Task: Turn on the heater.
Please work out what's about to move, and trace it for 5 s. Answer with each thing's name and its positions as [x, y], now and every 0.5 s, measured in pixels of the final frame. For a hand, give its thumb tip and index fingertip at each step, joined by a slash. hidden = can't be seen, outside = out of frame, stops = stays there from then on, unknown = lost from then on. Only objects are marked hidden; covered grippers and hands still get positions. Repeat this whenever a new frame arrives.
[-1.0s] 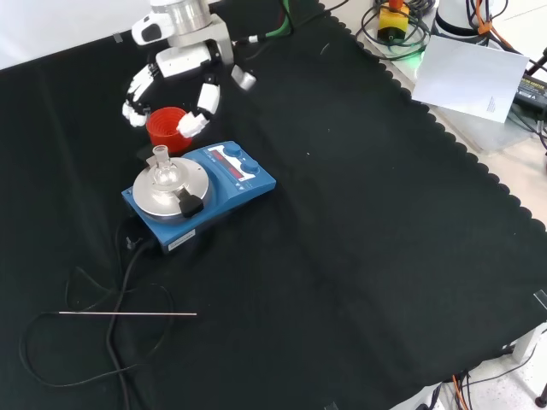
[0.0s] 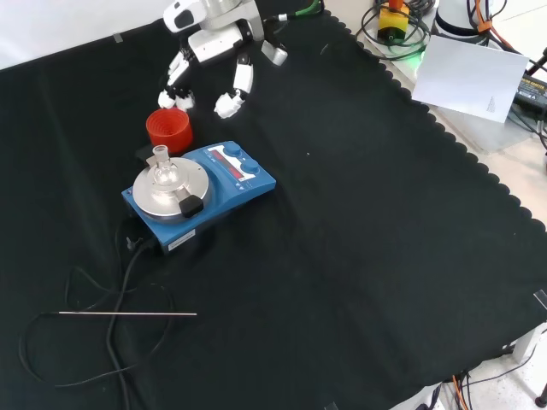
white robot hand: [221, 112]/[165, 102] [241, 110]/[187, 109] [260, 108]/[209, 115] [279, 107]/[231, 121] [282, 109]/[237, 128] [285, 111]/[243, 135] [288, 113]/[249, 142] [289, 117]/[251, 148] [290, 122]/[253, 155] [287, 126]/[251, 159] [285, 127]/[250, 161]

